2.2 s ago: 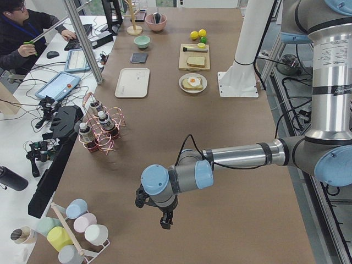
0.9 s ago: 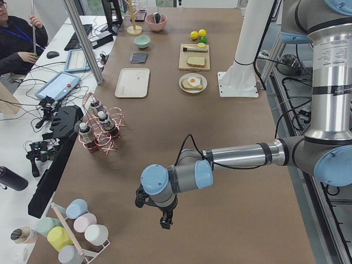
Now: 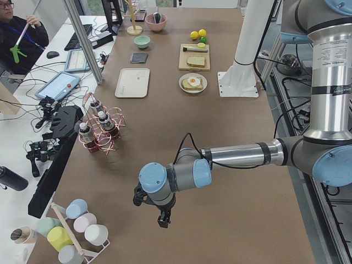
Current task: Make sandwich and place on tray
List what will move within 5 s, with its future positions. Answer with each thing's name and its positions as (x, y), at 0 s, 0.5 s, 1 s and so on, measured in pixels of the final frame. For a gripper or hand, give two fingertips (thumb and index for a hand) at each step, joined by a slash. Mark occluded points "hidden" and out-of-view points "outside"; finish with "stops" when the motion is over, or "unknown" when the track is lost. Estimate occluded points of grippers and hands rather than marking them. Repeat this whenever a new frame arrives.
reacher stick with green handle: (30, 21) (31, 17) (29, 11) (19, 3) (18, 2) (18, 2) (15, 2) (11, 2) (7, 3) (4, 8) hidden
hand on the right: (27, 21)/(27, 23) (28, 18)/(26, 18) (28, 14)/(25, 12) (27, 10)/(25, 6) (25, 10)/(23, 5) (23, 9)/(20, 4) (21, 10)/(19, 5) (19, 11)/(17, 7) (17, 13)/(16, 9) (20, 14)/(17, 11) (23, 21)/(21, 19)
robot's left gripper: (168, 221)/(173, 200) (154, 213)/(162, 192) (131, 195)/(144, 177) (121, 169)/(134, 153) (128, 141)/(138, 127) (146, 121)/(152, 108) (160, 102)/(164, 90) (170, 91)/(173, 80) stops
robot's right gripper: (181, 5)/(180, 1) (181, 5)/(180, 1) (177, 4)/outside (174, 1)/outside (172, 1)/outside (169, 12)/(168, 9) (173, 30)/(174, 26) (186, 42)/(187, 39) (194, 53)/(195, 51) (196, 58)/(197, 55) (196, 59)/(197, 57)

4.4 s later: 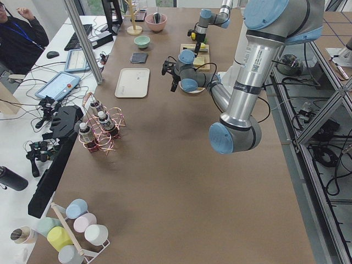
hand on the right: (20, 13)/(17, 10) (23, 20)/(21, 18) outside outside outside outside outside outside outside outside outside
robot's right gripper: (196, 58)/(197, 55) (196, 59)/(197, 57) (196, 59)/(196, 59) (194, 55)/(194, 55) (191, 56)/(192, 56) (191, 67)/(191, 67) (191, 72)/(191, 72) (193, 75)/(193, 75) (194, 76)/(194, 75) (189, 72)/(189, 70) (175, 58)/(175, 54)

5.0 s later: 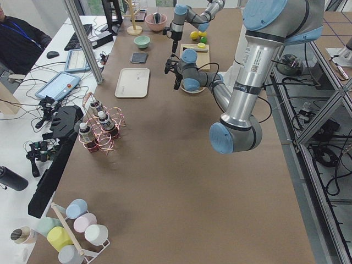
round white plate: (193, 83) (193, 83) (193, 83) (193, 83) (193, 83) (193, 83) (193, 83) (193, 83) (192, 82) (187, 80) (165, 78)
robot's left gripper: (175, 88)/(178, 76) (179, 88)/(182, 77) (180, 91)/(184, 80) (185, 95)/(188, 84) (190, 97)/(192, 87) (194, 97)/(194, 87) (194, 97)/(194, 89) (194, 96)/(194, 90) (194, 95)/(194, 91) (189, 90)/(189, 90) (174, 88)/(174, 88)
robot's right gripper: (174, 57)/(175, 52) (165, 32)/(165, 27) (175, 11)/(173, 5) (180, 1)/outside stops

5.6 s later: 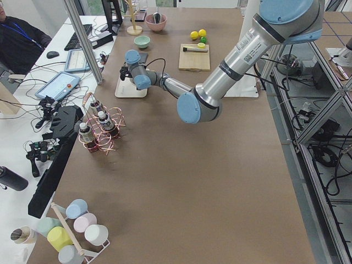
robot's left gripper: (143, 89)/(143, 88) (132, 85)/(132, 85) (132, 86)/(132, 86) (130, 88)/(132, 82) (134, 91)/(137, 80) (148, 90)/(150, 77) (154, 110)/(158, 97) (150, 144)/(157, 129) (155, 179)/(163, 161) (175, 206)/(180, 185) (175, 206)/(181, 185)

